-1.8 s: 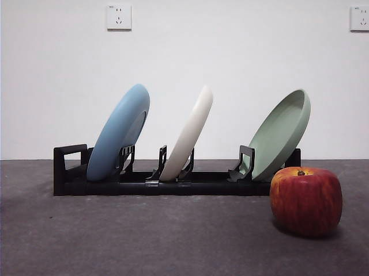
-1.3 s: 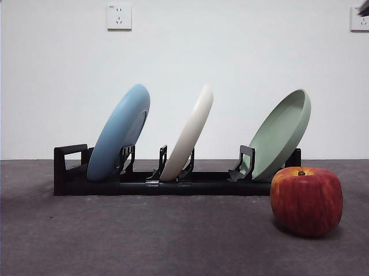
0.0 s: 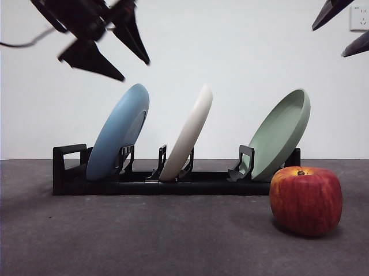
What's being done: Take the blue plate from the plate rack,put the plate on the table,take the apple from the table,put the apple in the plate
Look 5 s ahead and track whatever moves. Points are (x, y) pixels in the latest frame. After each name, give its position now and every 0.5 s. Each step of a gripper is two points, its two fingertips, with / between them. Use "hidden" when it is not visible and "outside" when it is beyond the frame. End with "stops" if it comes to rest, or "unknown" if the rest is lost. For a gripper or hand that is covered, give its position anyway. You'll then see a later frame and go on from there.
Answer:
blue plate: (119, 132) (123, 123) (126, 64) (116, 18) (117, 142) (130, 196) (142, 223) stops
red apple: (306, 201) (306, 201) (306, 201) (306, 201) (306, 201) (306, 201) (306, 201) (306, 201) (306, 201) (282, 170) (222, 124)
left gripper: (124, 80)/(149, 64) (135, 92)/(151, 88) outside outside (160, 160)/(165, 168) (169, 109)/(200, 123) (176, 60)/(233, 80) outside outside outside outside
right gripper: (313, 29)/(342, 56) (313, 29)/(342, 56) (313, 30)/(342, 56) (314, 30)/(342, 56) (314, 30)/(342, 56) (309, 30)/(344, 62) (300, 37)/(344, 73) (276, 97)/(334, 118) (271, 201)/(328, 190) (254, 185)/(309, 174) (190, 134)/(244, 135)

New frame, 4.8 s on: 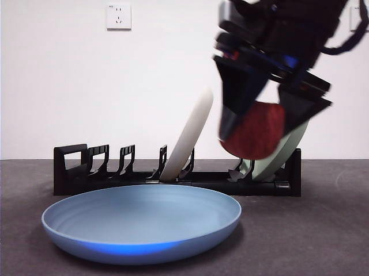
red apple: (253, 129) (185, 119) (163, 174) (151, 194) (147, 194) stops
left gripper: outside outside outside outside outside outside (44, 46)/(48, 40) (20, 52)/(24, 46) (8, 32)/(12, 26) outside outside
right gripper: (222, 140)/(277, 138) (152, 127)/(205, 133) (131, 189)/(186, 183) (114, 168)/(178, 170) (157, 66)/(203, 78) (257, 12)/(268, 18) (302, 31)/(305, 36) (308, 60)/(311, 66) stops

